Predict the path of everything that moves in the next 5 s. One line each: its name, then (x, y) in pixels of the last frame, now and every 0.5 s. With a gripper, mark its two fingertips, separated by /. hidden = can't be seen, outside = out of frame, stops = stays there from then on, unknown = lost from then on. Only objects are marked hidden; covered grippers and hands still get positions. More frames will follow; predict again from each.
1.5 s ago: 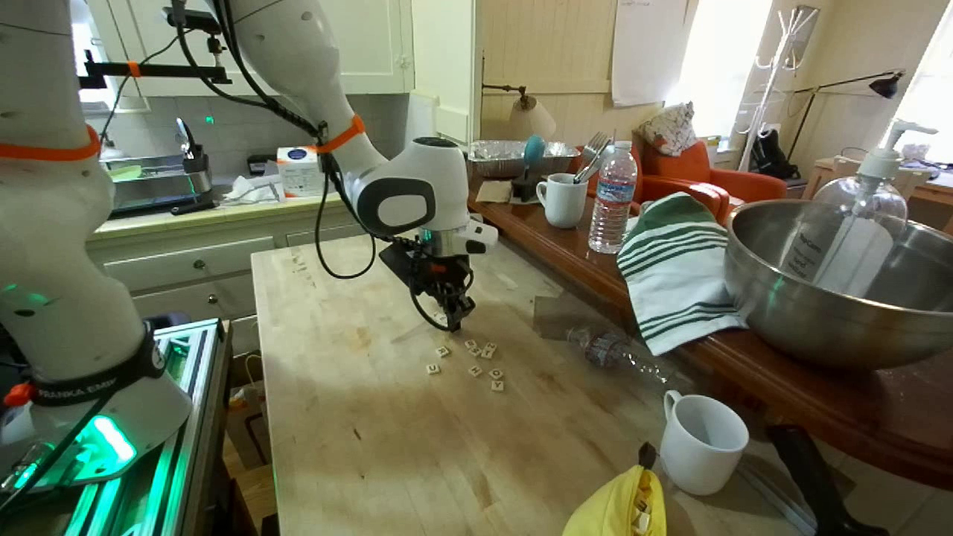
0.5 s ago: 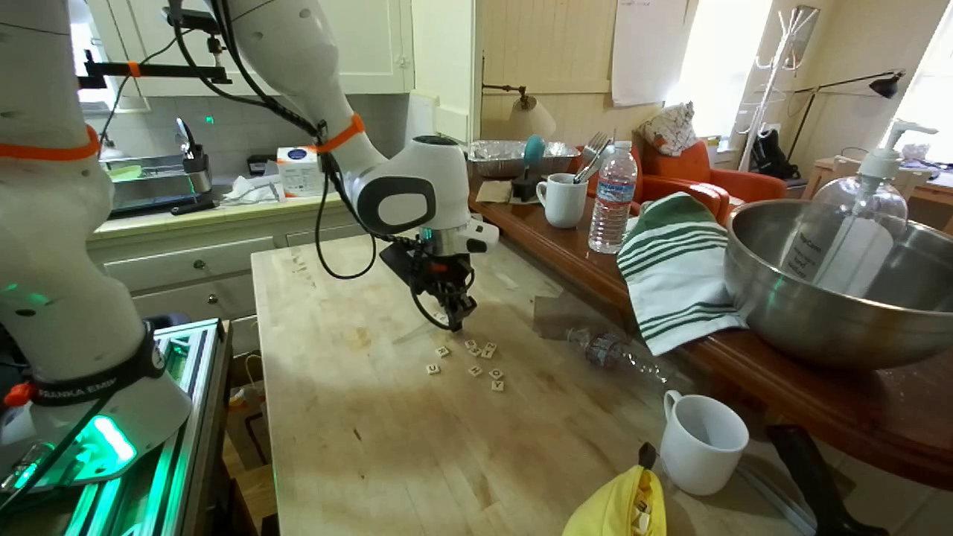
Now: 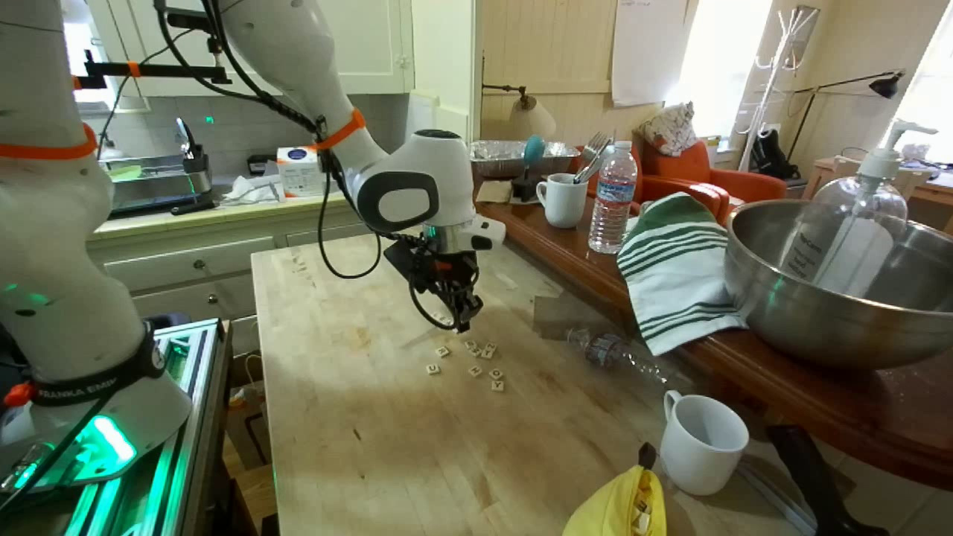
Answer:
cream letter tile: (487, 353) (488, 353) (488, 354) (495, 353) (505, 351) (509, 347) (501, 341) (486, 336) (477, 335) (470, 334) (464, 333)
gripper: (464, 329)/(464, 329) (478, 345)/(478, 344) (489, 353)/(489, 353) (497, 357)/(497, 356) (509, 356)/(509, 355) (510, 348)/(510, 348) (506, 342)/(506, 342) (485, 337)/(485, 337) (476, 337)/(476, 336) (470, 336)/(470, 336) (465, 335)/(465, 335)

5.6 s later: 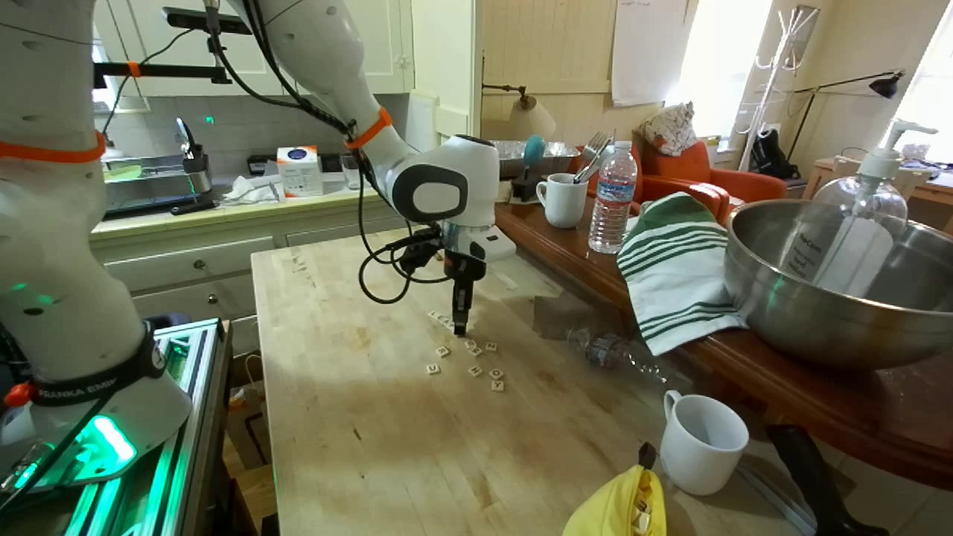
cream letter tile: (442, 351) (442, 351) (442, 351) (442, 351) (442, 351) (442, 351) (442, 351) (446, 353) (453, 350) (462, 348) (472, 347)
gripper: (460, 334)/(460, 333) (459, 333)/(459, 333) (458, 331)/(458, 331) (456, 327)/(456, 327) (451, 335)/(451, 335) (450, 344)/(450, 343) (444, 347)/(443, 347) (446, 348)/(446, 348) (455, 343)/(455, 343) (461, 338)/(460, 338) (472, 340)/(472, 340)

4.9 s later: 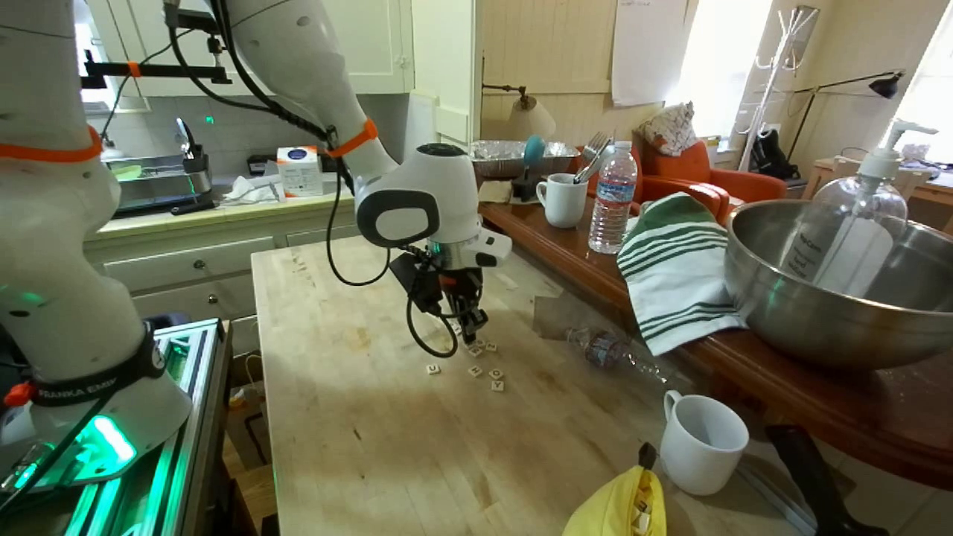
cream letter tile: (471, 347) (481, 348) (491, 350) (492, 348) (493, 347) (503, 350) (511, 353) stops
cream letter tile: (479, 342) (483, 342) (487, 341) (488, 341) (490, 341) (500, 342) (509, 342) stops
cream letter tile: (490, 347) (494, 346) (499, 345) (500, 344) (500, 343) (510, 350) (519, 357) stops
gripper: (470, 340)/(469, 340) (490, 345)/(490, 345) (498, 344)/(497, 344) (490, 332)/(490, 332) (487, 338)/(487, 338) (498, 342)/(498, 342) (515, 352)/(515, 352) (496, 328)/(496, 327) (451, 299)/(451, 298) (439, 300)/(428, 290) (445, 300)/(421, 283)

